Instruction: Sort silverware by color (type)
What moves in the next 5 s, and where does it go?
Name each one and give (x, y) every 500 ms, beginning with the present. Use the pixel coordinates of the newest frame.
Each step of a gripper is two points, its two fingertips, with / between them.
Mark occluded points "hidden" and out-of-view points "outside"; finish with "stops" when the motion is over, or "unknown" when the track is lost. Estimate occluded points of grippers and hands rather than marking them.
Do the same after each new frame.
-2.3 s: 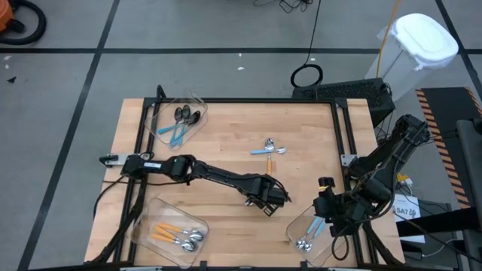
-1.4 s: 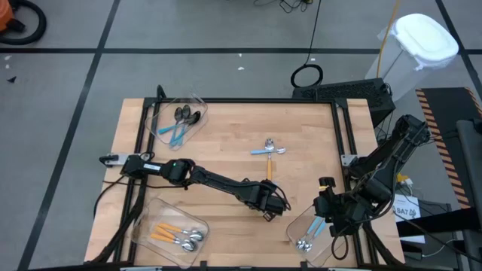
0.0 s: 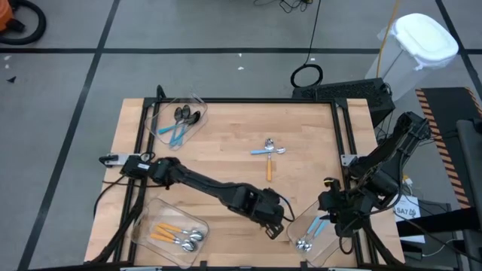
blue-handled spoon: (271, 216) (297, 223) (304, 218) (309, 217) (311, 218) (311, 219) (313, 221) (318, 230) stops
robot's left gripper: (270, 217)/(270, 217) (291, 228)/(291, 228) (298, 225)/(298, 225) (305, 223)/(305, 223) (310, 223)/(310, 223) (310, 221)/(311, 221) (315, 206)/(319, 208) (312, 199)/(317, 203) (307, 212)/(311, 217) (305, 224)/(309, 229) (306, 224)/(309, 229)
robot's right gripper: (321, 218)/(319, 210) (315, 213)/(312, 201) (319, 211)/(313, 198) (316, 204)/(310, 196) (317, 200)/(315, 197) (319, 203)/(317, 200) (324, 209)/(322, 206) (335, 219)/(333, 216) (336, 221)/(334, 218) (332, 221)/(330, 218) (330, 225)/(328, 222)

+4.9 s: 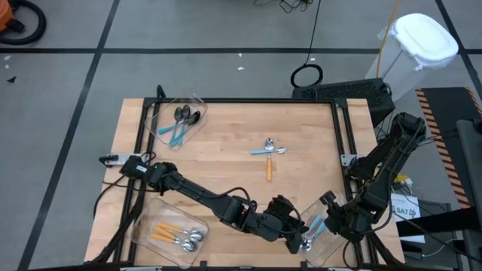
robot's left gripper: (306, 224)/(309, 229) (305, 224)/(309, 229) (305, 223)/(309, 229) (305, 223)/(309, 229) (305, 223)/(309, 229) (305, 223)/(309, 228) (305, 223)/(309, 228) (305, 223)/(309, 228) (307, 214)/(311, 219) (305, 193)/(309, 197) (279, 155)/(284, 158)
robot's right gripper: (330, 225)/(328, 221) (328, 225)/(326, 222) (328, 227)/(326, 224) (327, 227)/(325, 224) (325, 227)/(323, 224) (325, 227)/(323, 224) (325, 227)/(321, 222) (330, 232)/(327, 226) (335, 227)/(331, 220) (329, 202)/(327, 194) (331, 177)/(330, 170)

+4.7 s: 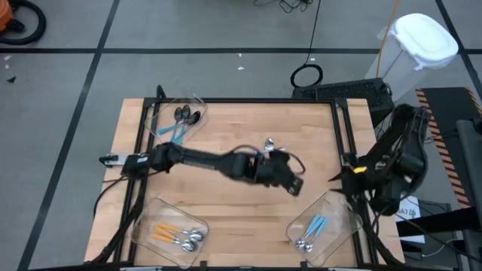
blue-handled spoon: (268, 151) (268, 151) (268, 151) (268, 151) (268, 151) (268, 151) (268, 151) (271, 157) (277, 167) (281, 180) (287, 193)
robot's left gripper: (293, 175)/(298, 178) (278, 146)/(283, 149) (256, 139)/(260, 143) (252, 147)/(257, 153) (253, 143)/(257, 153) (251, 148)/(254, 158) (252, 153)/(254, 159) (253, 158)/(254, 160) (263, 168)/(264, 170) (277, 195)/(279, 196) (279, 207)/(281, 208)
robot's right gripper: (330, 189)/(329, 181) (331, 175)/(331, 167) (335, 164)/(335, 156) (331, 159)/(332, 152) (318, 169)/(320, 163) (315, 174)/(317, 168) (315, 170)/(317, 163) (321, 156)/(322, 149) (325, 150)/(326, 142) stops

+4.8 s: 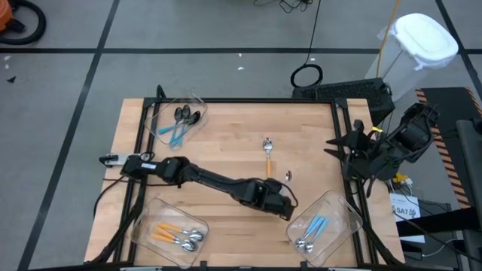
blue-handled spoon: (282, 190) (294, 196) (303, 196) (307, 194) (311, 192) (315, 190) (314, 192) (317, 191) (322, 191) (326, 190) (329, 201)
robot's left gripper: (277, 204)/(279, 205) (290, 211)/(292, 212) (302, 214)/(304, 215) (308, 214)/(310, 215) (316, 212)/(317, 212) (318, 212)/(319, 213) (319, 209)/(321, 211) (318, 208)/(322, 211) (318, 211)/(324, 223) (312, 196)/(318, 212) (302, 190)/(307, 205)
robot's right gripper: (324, 150)/(326, 143) (319, 160)/(322, 155) (316, 188)/(319, 182) (321, 203)/(322, 197) (317, 208)/(319, 202) (315, 204)/(317, 197) (314, 201)/(315, 198) (315, 201)/(315, 199) (327, 209)/(327, 207) (332, 200)/(332, 199) (336, 214)/(335, 213)

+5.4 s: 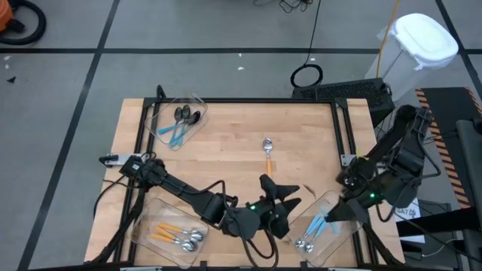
blue-handled spoon: (322, 208) (304, 213) (294, 205) (291, 205) (290, 203) (282, 205) (282, 211) (282, 215) (285, 219) (287, 220) (290, 218)
robot's left gripper: (300, 187)/(302, 199) (300, 191)/(298, 199) (299, 192)/(297, 199) (296, 194)/(295, 195) (291, 195)/(291, 195) (286, 202)/(286, 203) (286, 212)/(286, 213) (285, 221)/(285, 222) (286, 226)/(286, 227) (290, 229)/(290, 230) (292, 230)/(292, 231)
robot's right gripper: (327, 221)/(327, 220) (307, 223)/(307, 222) (297, 217)/(297, 217) (296, 215)/(296, 214) (302, 208)/(303, 206) (305, 200)/(305, 196) (306, 201)/(306, 195) (315, 205)/(314, 198) (327, 212)/(323, 202) (332, 209)/(327, 199) (332, 216)/(327, 207)

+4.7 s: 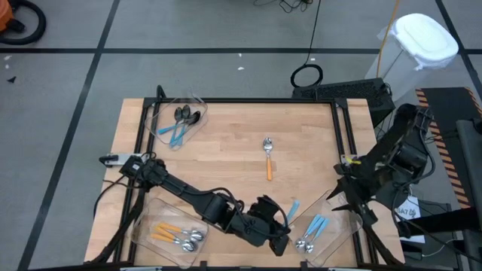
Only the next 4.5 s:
blue-handled spoon: (287, 220) (293, 220) (297, 224) (297, 223) (298, 216) (299, 210) (298, 211) (297, 212) (306, 212) (330, 220)
robot's left gripper: (290, 229)/(290, 230) (292, 231)/(292, 232) (300, 236)/(301, 237) (295, 232)/(295, 233) (296, 221)/(296, 222) (299, 214)/(299, 215) (297, 215)/(297, 216) (297, 215)/(297, 216) (297, 205)/(300, 213) (304, 206)/(309, 215)
robot's right gripper: (333, 210)/(327, 200) (333, 222)/(327, 212) (343, 232)/(336, 223) (338, 232)/(331, 223) (327, 215)/(322, 205) (312, 206)/(308, 196) (309, 213)/(305, 204) (308, 211)/(306, 207) (310, 210)/(309, 206) (336, 214)/(334, 210)

